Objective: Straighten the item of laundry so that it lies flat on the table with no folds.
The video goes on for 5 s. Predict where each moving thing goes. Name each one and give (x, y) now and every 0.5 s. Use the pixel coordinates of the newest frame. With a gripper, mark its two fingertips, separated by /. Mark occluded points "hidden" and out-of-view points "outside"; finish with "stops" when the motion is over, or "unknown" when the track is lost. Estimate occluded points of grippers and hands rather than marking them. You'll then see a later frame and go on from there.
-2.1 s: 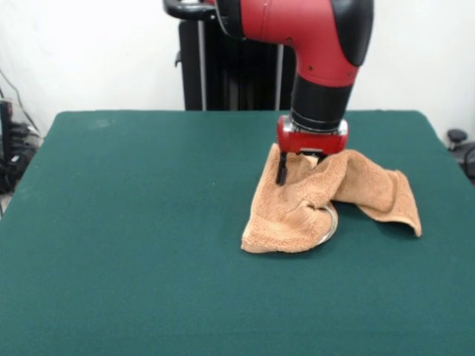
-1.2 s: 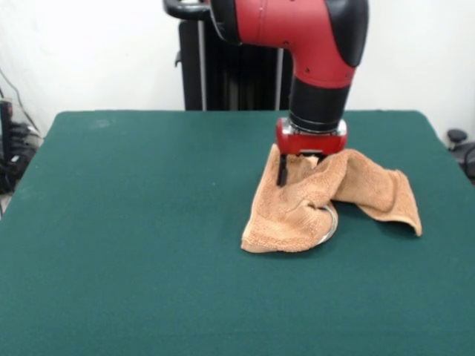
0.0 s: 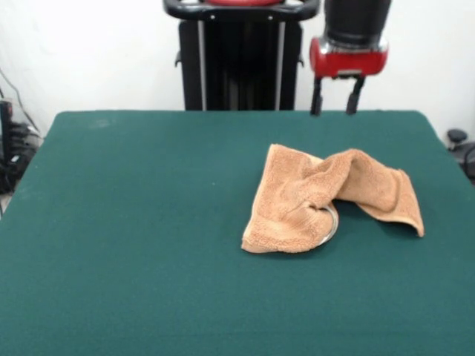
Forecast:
gripper: (350, 113)/(324, 114) (355, 115)/(328, 114) (349, 162)/(320, 159) (323, 217)/(294, 213) (290, 252)/(262, 248) (273, 249)/(246, 244) (268, 245)/(241, 240) (267, 240)/(240, 236) (276, 226)/(248, 222) (283, 212)/(254, 207) (283, 214)/(254, 210)

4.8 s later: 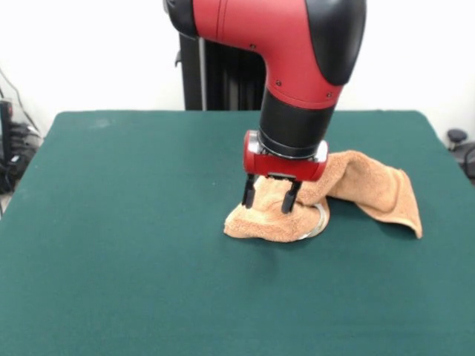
orange towel: (320, 194) (320, 194) (321, 194) (321, 194) (321, 195) (320, 197) (318, 198) (312, 200) (308, 202) stops
gripper: (283, 211)/(254, 207) (284, 220)/(255, 216) (293, 232)/(265, 228) (295, 233)/(269, 230) (293, 237)/(266, 233) (284, 241)/(282, 241) (281, 242)/(281, 242) (256, 245)/(246, 243) (257, 246)/(229, 240) (257, 245)/(229, 239) (256, 250)/(228, 245)

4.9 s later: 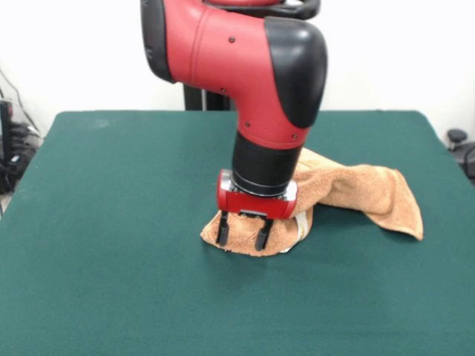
orange towel: (308, 202) (308, 203) (309, 203) (309, 203) (309, 203) (294, 204) (269, 206) (240, 211) (225, 212) (246, 205) (280, 190)
gripper: (256, 249)/(228, 245) (256, 251)/(228, 247) (250, 252)/(249, 252) (250, 252)/(249, 252) (250, 251)/(249, 251) (223, 252)/(222, 252) (178, 245)/(177, 244) (130, 245)/(129, 245) (116, 236)/(115, 236) (159, 204)/(157, 203) (224, 170)/(222, 170)

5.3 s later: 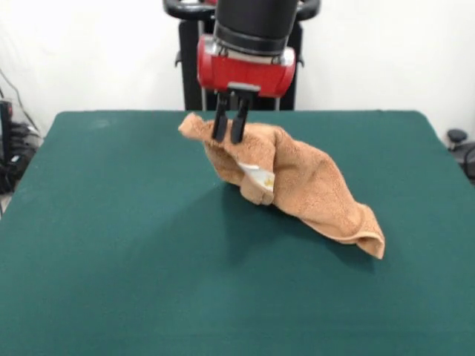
orange towel: (286, 177) (285, 166) (288, 154) (304, 132) (300, 120) (291, 127) (295, 138) (332, 144) (411, 160) (419, 193) (401, 239)
gripper: (230, 141)/(229, 141) (238, 109)/(236, 109) (250, 86)/(249, 86) (293, 43)/(291, 43) (301, 27)/(299, 27) (290, 36)/(288, 36) (266, 60)/(265, 60) (376, 63)/(374, 62) outside (471, 118)/(469, 118) (368, 209)/(367, 209)

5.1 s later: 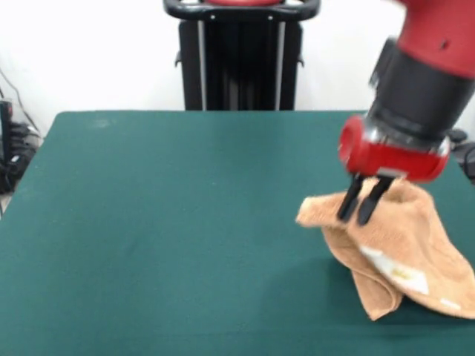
orange towel: (397, 248) (398, 257) (395, 237) (370, 196) (328, 168) (318, 194) (323, 211) (296, 210) (253, 207) (232, 211) (225, 219)
gripper: (357, 223)/(355, 222) (332, 267)/(331, 267) (346, 205)/(345, 205) (373, 107)/(372, 106) (333, 73)/(332, 72) (296, 130)/(295, 129) (280, 185)/(279, 184) (226, 176)/(225, 175) (167, 140)/(166, 139) (137, 152)/(135, 151) (135, 183)/(134, 183)

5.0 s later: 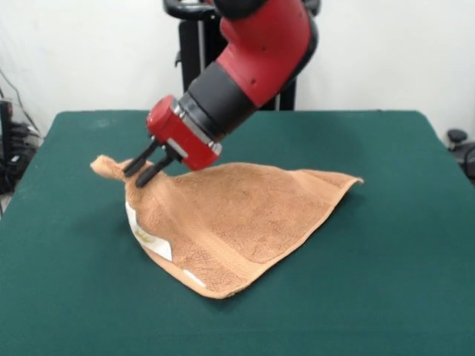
gripper: (134, 181)/(133, 180) (137, 193)/(136, 192) (126, 190)/(125, 189) (101, 193)/(78, 173) (81, 144)/(59, 119) (99, 186)/(76, 165) (153, 236)/(128, 220) (218, 259)/(190, 246) (249, 257)/(218, 250) (244, 259)/(215, 255) (244, 262)/(215, 258)

